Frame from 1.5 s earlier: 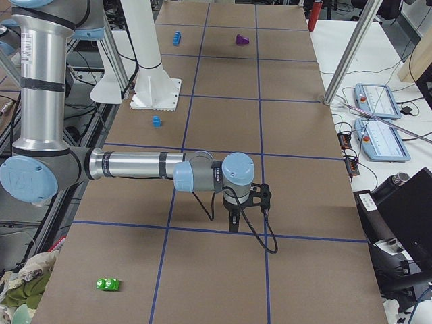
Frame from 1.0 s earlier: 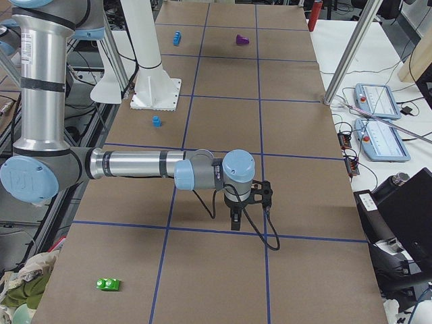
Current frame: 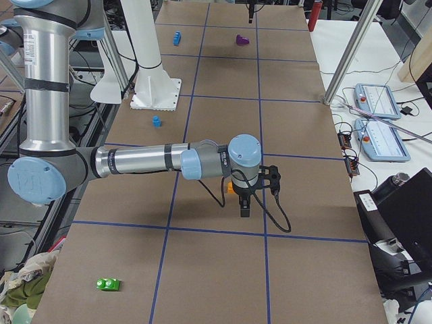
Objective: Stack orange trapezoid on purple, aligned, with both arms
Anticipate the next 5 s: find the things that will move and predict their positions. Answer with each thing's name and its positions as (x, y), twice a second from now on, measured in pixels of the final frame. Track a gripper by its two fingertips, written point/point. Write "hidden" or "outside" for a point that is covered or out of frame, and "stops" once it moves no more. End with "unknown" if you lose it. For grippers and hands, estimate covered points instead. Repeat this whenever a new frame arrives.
purple trapezoid block: (242, 40) (242, 40) (242, 40) (243, 39) (246, 41) (252, 48) (258, 55) (259, 66) (256, 82) (253, 88) (250, 95)
robot's left gripper: (250, 18)/(250, 24) (243, 30)/(244, 37) (240, 38)/(240, 44) (239, 41)/(239, 45) (240, 40)/(240, 42) (246, 42)/(245, 44) (256, 49)/(254, 52) (258, 69)/(255, 72) (252, 83)/(249, 86) (248, 91)/(245, 94) (247, 94)/(243, 97)

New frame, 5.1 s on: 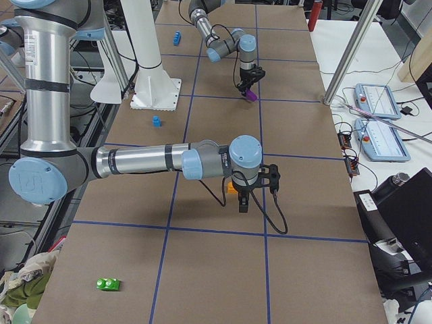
orange trapezoid block: (234, 188) (234, 188) (234, 188) (234, 188) (234, 188) (234, 188) (234, 188) (234, 188) (234, 188) (234, 188) (240, 176)
robot's left gripper: (247, 94)/(243, 97) (247, 96)/(243, 99) (250, 94)/(243, 100) (254, 88)/(246, 97) (262, 68)/(256, 76) (264, 55)/(259, 63) stops
robot's right gripper: (244, 184)/(243, 207) (244, 184)/(243, 207) (244, 183)/(244, 206) (244, 178)/(244, 202) (243, 173)/(245, 195) (236, 168)/(236, 187) (231, 172)/(231, 190) (233, 176)/(234, 193) (234, 178)/(234, 194) (232, 181)/(233, 194) (232, 186)/(232, 193)

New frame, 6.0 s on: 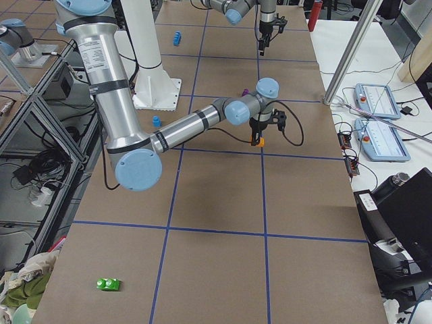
orange trapezoid block: (258, 141) (257, 109) (256, 80) (253, 81) (250, 83) (250, 85) (249, 86) (249, 88) stops
robot's left gripper: (266, 48)/(261, 56) (271, 27)/(265, 34) (269, 12)/(263, 18) stops
robot's right gripper: (254, 136)/(254, 141) (257, 95)/(255, 100) (254, 78)/(251, 82) (251, 80)/(247, 83) (249, 83)/(245, 86) (248, 85)/(245, 87) (248, 87)/(244, 89) stops

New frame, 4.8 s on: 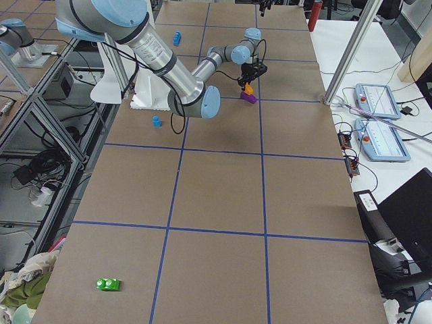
robot's left gripper: (268, 12)/(261, 18) (268, 12)/(261, 18) (268, 12)/(261, 18) (268, 12)/(261, 18) (268, 12)/(261, 18) (267, 10)/(261, 17) (264, 2)/(258, 8) outside/(252, 2) outside/(249, 0) outside outside
robot's right gripper: (246, 89)/(243, 91) (247, 89)/(243, 92) (246, 91)/(243, 93) (246, 91)/(242, 94) (251, 83)/(241, 90) (252, 70)/(244, 78) (259, 82)/(255, 93) (267, 124)/(269, 139) (259, 165)/(265, 185) (251, 189)/(254, 211) (243, 200)/(244, 223)

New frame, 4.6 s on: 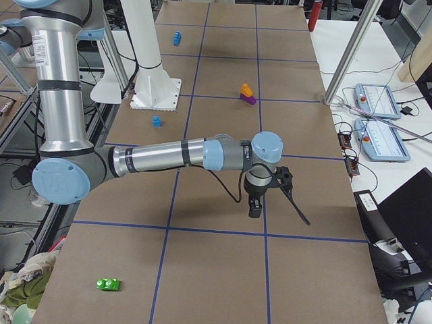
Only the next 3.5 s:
robot's right gripper: (248, 193)/(251, 215) (241, 202)/(242, 225) (240, 205)/(240, 228) stops

